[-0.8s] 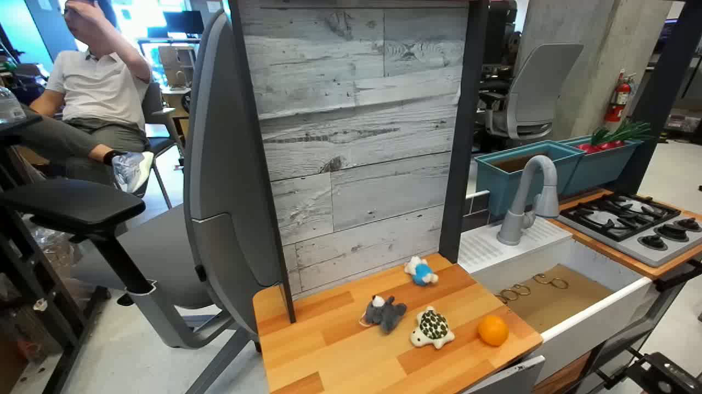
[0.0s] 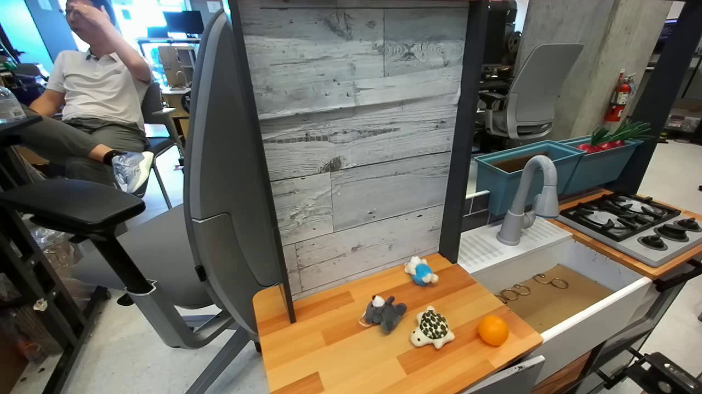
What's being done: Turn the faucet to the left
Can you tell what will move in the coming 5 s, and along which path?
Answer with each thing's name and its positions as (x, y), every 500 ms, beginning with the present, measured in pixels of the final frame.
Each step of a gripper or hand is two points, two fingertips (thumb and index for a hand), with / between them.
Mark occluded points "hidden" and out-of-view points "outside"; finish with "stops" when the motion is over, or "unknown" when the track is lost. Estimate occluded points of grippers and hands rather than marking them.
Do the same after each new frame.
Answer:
human hand on the right: (72, 15)/(68, 5) (74, 18)/(68, 7) (73, 19)/(67, 8) (68, 19)/(63, 9) (68, 19)/(64, 8) (68, 19)/(66, 8) (71, 19)/(68, 8) (72, 39)/(66, 33) (72, 86)/(61, 90) (76, 115)/(67, 119) (81, 121)/(73, 124)
gripper: outside outside outside outside/(670, 209) (648, 209)/(607, 224) (604, 203)/(567, 218) (569, 200)/(535, 216) (554, 203)/(521, 219) (530, 200)/(496, 212) (480, 202)/(445, 212) (514, 237)/(482, 249)

